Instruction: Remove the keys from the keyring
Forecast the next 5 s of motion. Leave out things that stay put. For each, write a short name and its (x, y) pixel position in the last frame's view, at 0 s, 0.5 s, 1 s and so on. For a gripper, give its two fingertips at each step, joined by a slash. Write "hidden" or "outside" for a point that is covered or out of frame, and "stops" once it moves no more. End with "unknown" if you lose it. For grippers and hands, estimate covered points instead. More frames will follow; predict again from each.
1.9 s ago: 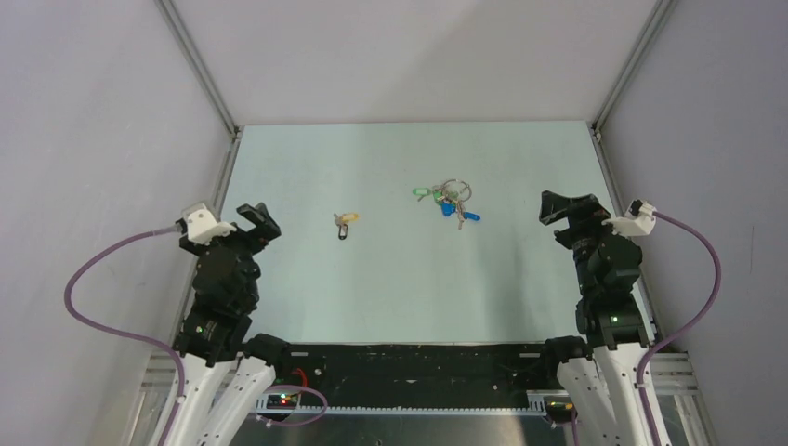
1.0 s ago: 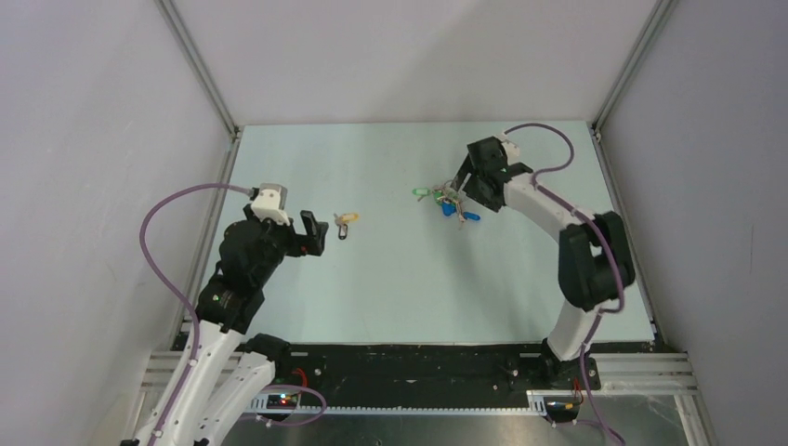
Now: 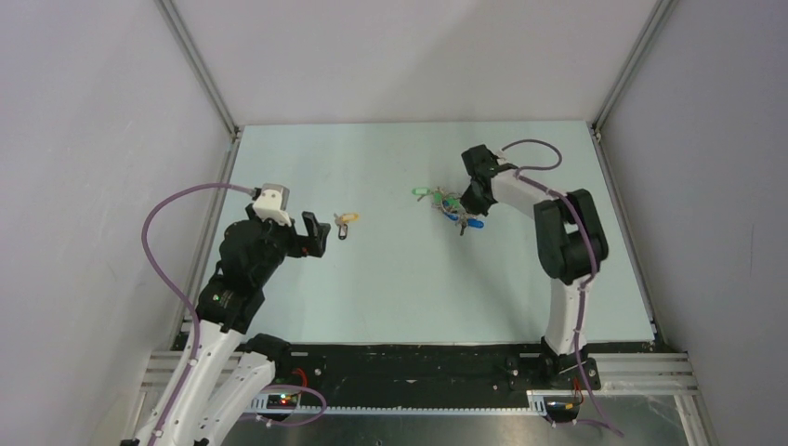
metal keyring with tagged keys: (446, 201) (446, 200) (440, 198) (438, 203) (438, 212) (424, 261) (413, 275) (412, 276) (412, 275) (407, 266) (415, 251)
key with blue tag: (470, 223) (438, 219) (440, 221) (442, 226) (446, 231) (430, 262) (427, 285) (427, 286) (425, 286) (414, 277) (413, 265)
robot's left gripper: (292, 219)/(328, 225) (309, 219)/(341, 222) (357, 204)/(383, 218) (386, 195)/(406, 221) (393, 178)/(414, 208) (434, 179)/(434, 179) (393, 194)/(409, 211) (353, 236)/(381, 242) (350, 264)/(376, 265) (351, 269)/(376, 270) (354, 259)/(380, 264)
robot's right gripper: (470, 210)/(470, 210) (461, 186)/(461, 186) (455, 176)/(455, 176) (453, 176)/(453, 176) (447, 185)/(447, 185) (437, 200)/(441, 193) (450, 211)/(467, 203) (426, 269)/(452, 260) (429, 277)/(442, 274) (423, 262)/(423, 262) (431, 245)/(431, 245)

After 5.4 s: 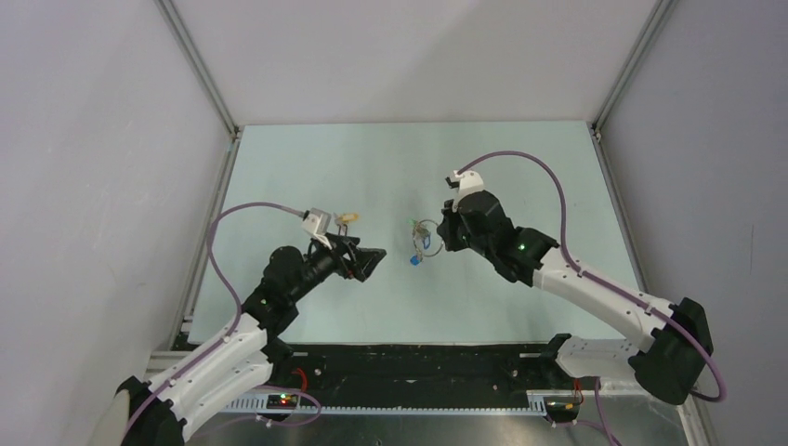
metal keyring with tagged keys: (426, 238) (425, 240) (430, 239) (425, 227) (423, 227) (424, 236) (423, 243) (419, 244) (428, 230) (427, 226) (440, 222)
key with blue tag: (416, 256) (420, 262) (428, 260) (424, 241) (423, 242) (425, 262) (420, 281) (419, 271) (426, 260) (423, 255) (423, 249)
robot's left gripper: (360, 239)/(384, 250) (385, 233)/(406, 248) (424, 223)/(425, 224) (419, 219)/(419, 219) (414, 216)/(414, 216) (415, 229)/(415, 229) (414, 229)/(414, 229) (393, 211)/(406, 231) (388, 241)/(404, 263) (412, 241)/(428, 264) (429, 247)/(429, 247)
robot's right gripper: (440, 229)/(440, 229) (440, 228)/(440, 228) (439, 227)/(439, 227) (440, 231)/(463, 222) (432, 241)/(452, 227) (429, 239)/(441, 221) (424, 243)/(425, 240) (423, 240)/(423, 240) (434, 228)/(434, 228) (433, 223)/(433, 223) (444, 217)/(444, 217)

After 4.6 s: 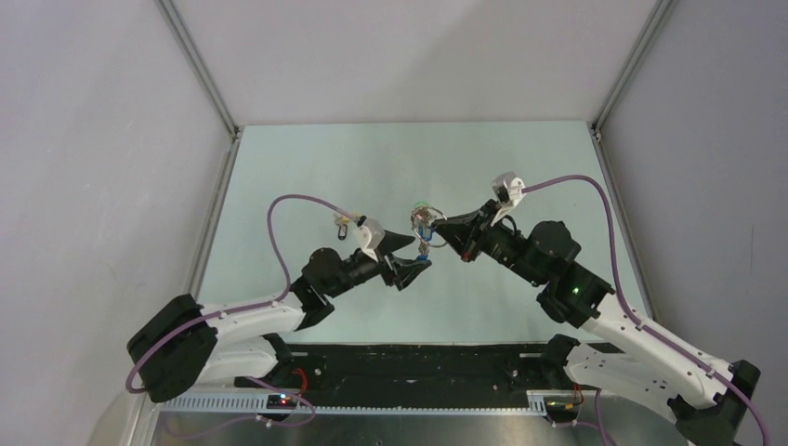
metal keyring with tagged keys: (427, 225) (443, 221) (443, 237) (394, 293) (404, 281) hidden hidden hidden hidden (378, 299) hidden
key with blue tag: (422, 254) (424, 248) (416, 255) (402, 262) (397, 261) (396, 259) (398, 255) (401, 252) hidden hidden hidden
robot's left gripper: (415, 239)/(430, 260) (427, 249)/(427, 249) (418, 258)/(418, 258) (409, 263)/(409, 263) (401, 265)/(401, 265) (382, 253)/(382, 253) (365, 235)/(365, 235) (376, 244)/(376, 244) (380, 246)/(380, 246) (381, 241)/(381, 241) (381, 239)/(381, 239)
robot's right gripper: (433, 222)/(433, 222) (448, 217)/(448, 217) (451, 231)/(451, 231) (451, 248)/(465, 242) (421, 273)/(431, 255) (416, 278)/(423, 254) (410, 265)/(418, 240) (401, 269)/(406, 243) (390, 262)/(395, 236) (383, 262)/(385, 244) (382, 263)/(383, 246)

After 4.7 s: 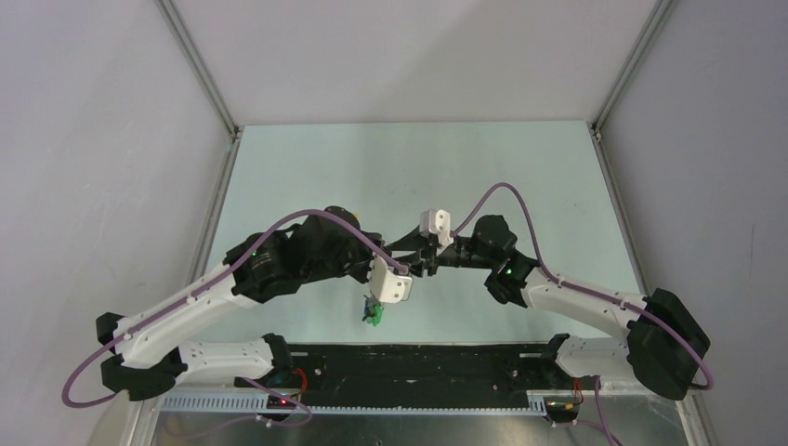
metal keyring with tagged keys: (376, 303) hidden hidden hidden hidden (398, 279) (405, 264) (414, 262) (420, 267) (427, 272) (442, 248)
robot's left gripper: (380, 239)/(380, 239) (382, 240)/(382, 240) (383, 241)/(383, 241) (382, 237)/(382, 237) (383, 236)/(383, 236) (384, 235)/(384, 235) (393, 224)/(393, 224) (407, 221)/(407, 221) (413, 234)/(413, 234) (417, 245)/(417, 245) (424, 250)/(424, 250)
robot's right gripper: (382, 261)/(384, 248) (381, 260)/(381, 247) (378, 264)/(379, 244) (380, 262)/(380, 251) (380, 264)/(380, 245) (381, 251)/(381, 251) (394, 231)/(394, 231) (408, 223)/(408, 223) (414, 233)/(414, 233) (421, 242)/(421, 242) (430, 241)/(430, 241)

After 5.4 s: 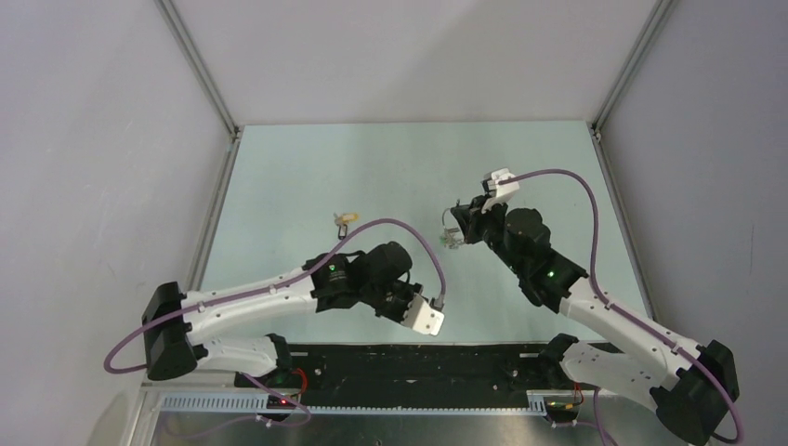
metal keyring with tagged keys: (454, 229) (464, 233) (467, 232) (458, 240) (449, 250) (445, 256) (444, 251) (441, 254) (423, 245) (417, 257) (416, 259)
key with blue tag: hidden (377, 225) (367, 173) stops
robot's left gripper: (416, 309)/(416, 309) (376, 222)/(378, 223) (353, 207)/(359, 207) (385, 194)/(408, 211) (418, 212)/(430, 244) (410, 209)/(425, 241) (405, 210)/(422, 238) (433, 229)/(437, 241) (419, 231)/(419, 231) (410, 244)/(410, 244) (409, 247)/(409, 247)
robot's right gripper: (455, 207)/(455, 207) (471, 203)/(471, 203) (480, 202)/(480, 202) (462, 213)/(462, 213) (440, 229)/(440, 229) (440, 228)/(440, 228) (443, 223)/(443, 223) (437, 224)/(437, 224) (441, 234)/(453, 218) (432, 247)/(442, 228) (417, 255)/(421, 244)

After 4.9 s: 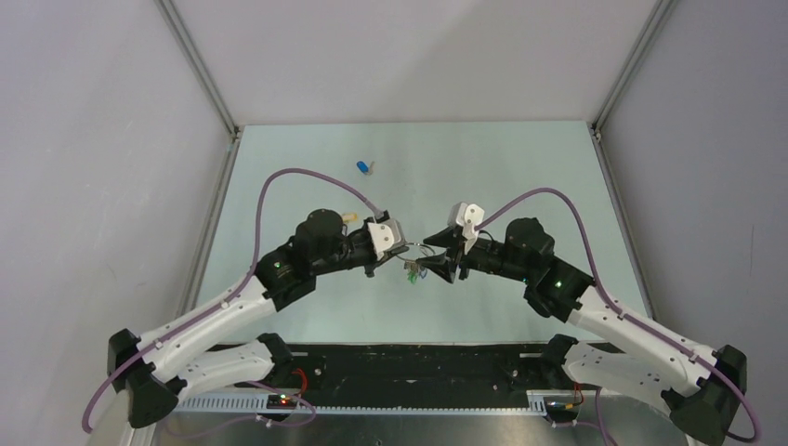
metal keyring with tagged keys: (416, 260) (415, 253) (422, 232) (425, 229) (425, 229) (424, 231) (425, 236) (427, 241) (406, 259) (409, 279) (416, 278)
robot's left gripper: (409, 247)/(409, 247) (403, 225)/(417, 257) (395, 239)/(411, 261) (406, 243)/(415, 257) (409, 237)/(418, 251) (418, 232)/(426, 245) (416, 238)/(416, 238) (407, 239)/(407, 239) (398, 251)/(398, 251) (389, 254)/(389, 254) (392, 261)/(392, 261)
robot's right gripper: (416, 259)/(423, 241) (422, 242)/(422, 242) (432, 219)/(432, 219) (435, 216)/(435, 216) (435, 217)/(435, 217) (434, 217)/(434, 217) (445, 211)/(445, 211) (442, 228)/(452, 217) (426, 245)/(434, 231) (407, 270)/(411, 250) (401, 272)/(403, 254)

